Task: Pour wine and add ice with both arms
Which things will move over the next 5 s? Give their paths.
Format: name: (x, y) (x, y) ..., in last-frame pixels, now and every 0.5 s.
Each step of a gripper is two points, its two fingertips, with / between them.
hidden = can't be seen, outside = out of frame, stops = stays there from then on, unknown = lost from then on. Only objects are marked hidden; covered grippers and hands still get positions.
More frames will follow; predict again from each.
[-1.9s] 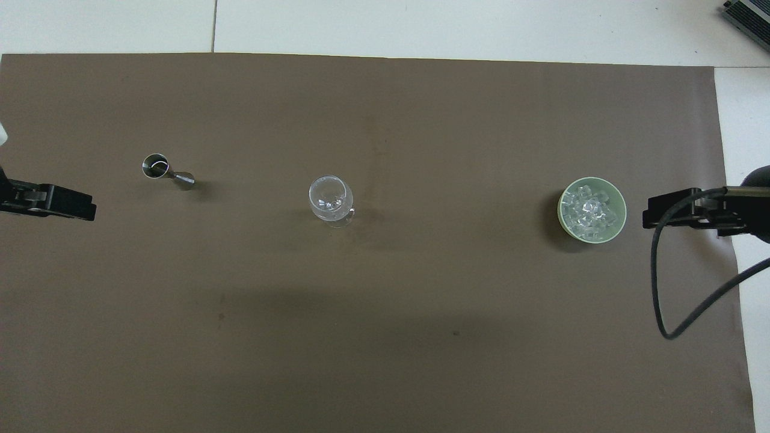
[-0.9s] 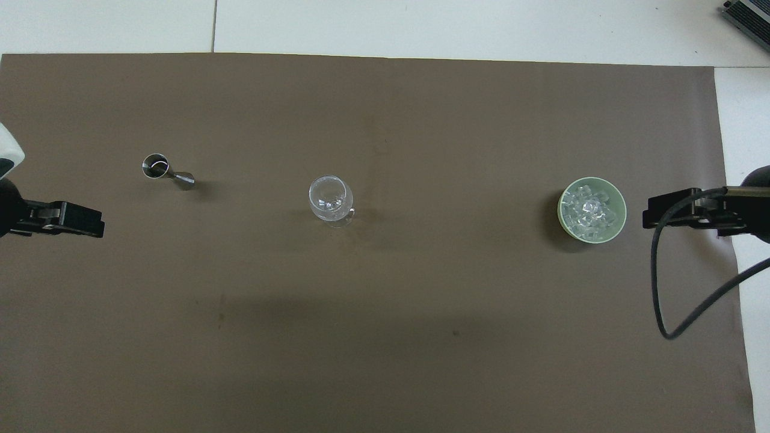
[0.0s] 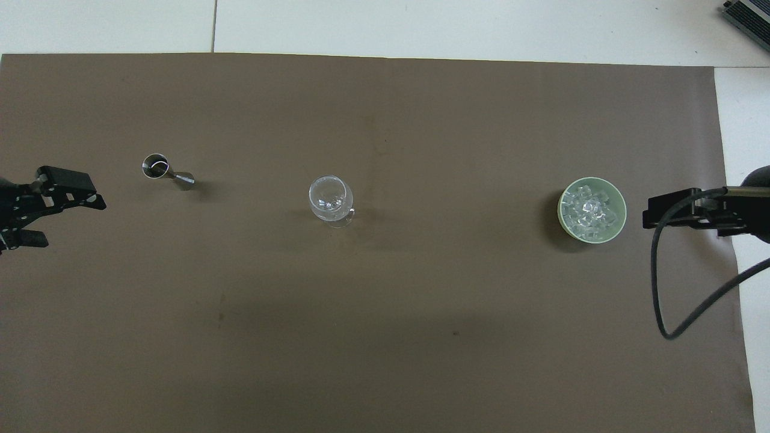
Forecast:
robot's left gripper: (98, 202)/(43, 237) (74, 188)/(45, 244) (63, 167)/(69, 229) (42, 149)/(76, 204) (22, 145)/(68, 182) (55, 158)/(94, 190) (76, 178)/(102, 220) (83, 190)/(102, 233) (99, 198)/(114, 240) (108, 191)/(124, 230) (118, 186)/(133, 224)

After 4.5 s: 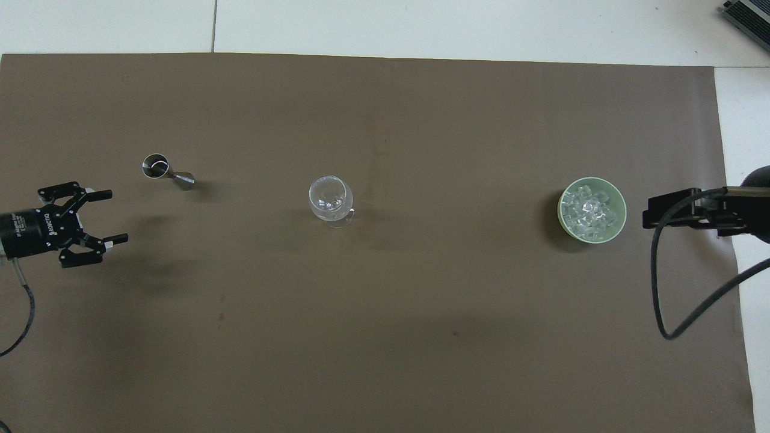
robot's left gripper: (107, 190)/(123, 229) (119, 186)/(134, 223) (134, 174)/(151, 212) (145, 170)/(165, 206) (153, 163)/(174, 199) (164, 161)/(186, 195) (166, 160)/(187, 192) (169, 161)/(185, 185) (173, 164)/(184, 179) (174, 162)/(179, 169) (185, 141)/(191, 148)

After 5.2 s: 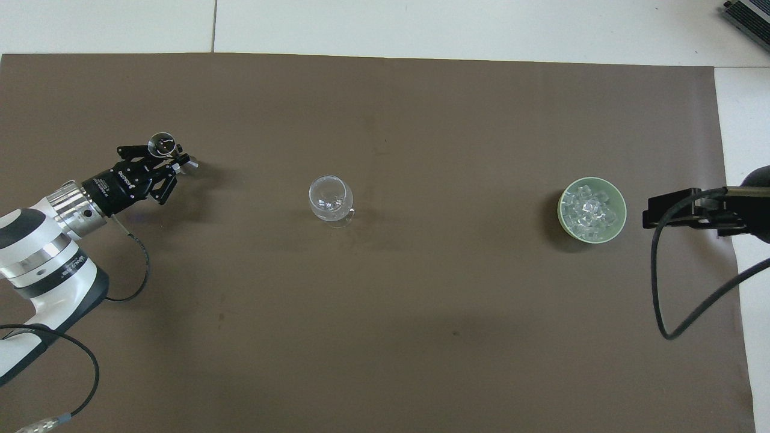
metal jigger: (172, 153) (184, 122) (192, 120) (221, 129) (238, 134) (271, 144) (288, 149) (295, 153) (306, 156) (307, 157) (310, 161)
robot's left gripper: (192, 130)/(198, 137) (195, 115)/(202, 122) (202, 116)/(209, 125) (233, 125)/(240, 134) (264, 133)/(269, 143) (288, 141)/(293, 152) (299, 145)/(304, 156) (302, 146)/(306, 157) (310, 146)/(314, 157) stops

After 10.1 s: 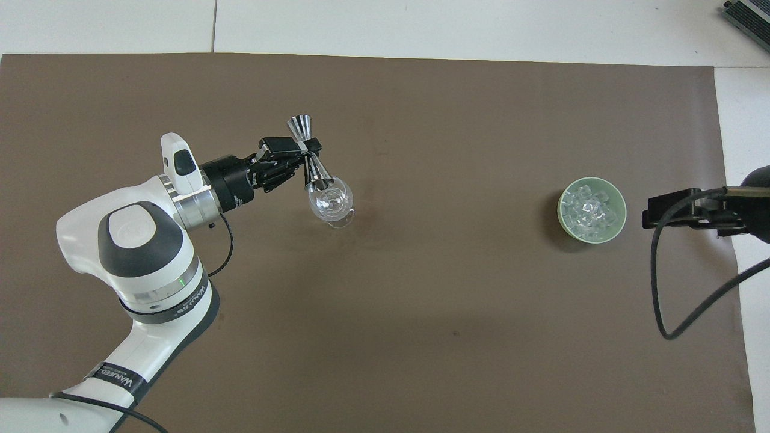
metal jigger: (310, 154) (310, 154) (310, 154) (310, 154) (310, 151) (310, 149) (309, 148) (309, 144) (308, 144) (292, 137) (270, 129)
robot's left gripper: (316, 141)/(314, 147) (316, 141)/(314, 147) (317, 141)/(315, 147) (317, 138)/(315, 144) (316, 137)/(315, 143) (316, 136)/(315, 142) (314, 133)/(313, 140) (310, 128)/(311, 137) (304, 124)/(307, 135) (287, 118)/(293, 129) (275, 119)/(280, 131)
robot's right gripper: (720, 227)/(649, 219) (718, 227)/(647, 220) (715, 228)/(644, 222) (724, 229)/(653, 221) (743, 235)/(670, 226) (737, 234)/(666, 225) (721, 216)/(653, 210) (717, 202)/(651, 196) (730, 198)/(663, 192) (729, 197)/(662, 194) (709, 190)/(647, 188)

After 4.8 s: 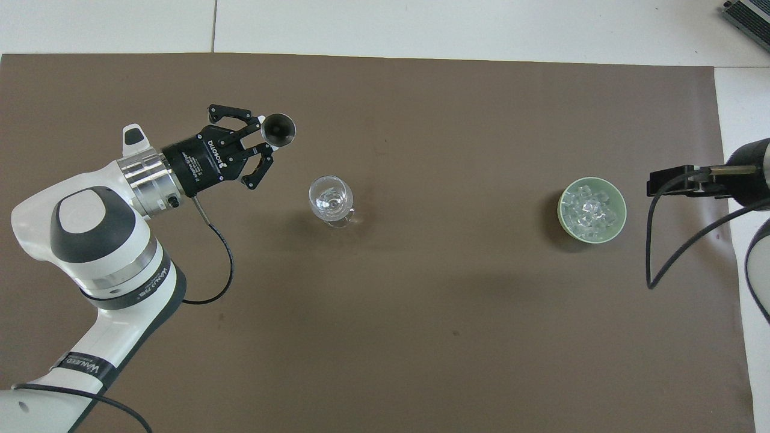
metal jigger: (278, 130) (255, 127) (213, 142) (168, 168) (146, 182) (144, 191) (149, 198) (155, 208) (159, 213) stops
robot's left gripper: (280, 117)/(286, 129) (263, 121)/(268, 133) (226, 136)/(230, 148) (183, 165)/(186, 175) (160, 178)/(163, 188) (159, 188)/(162, 197) (166, 198)/(169, 208) (170, 204)/(172, 213) (170, 204)/(174, 218) (156, 191)/(167, 231) (128, 191)/(135, 235)
robot's right gripper: (717, 190)/(652, 188) (693, 194)/(635, 192) (655, 183)/(603, 182) (623, 190)/(577, 190) (614, 197)/(570, 197) (614, 201)/(571, 200) (612, 202)/(572, 201) (608, 202)/(571, 201) (607, 201)/(572, 200) (598, 200)/(584, 199) (596, 200)/(586, 199)

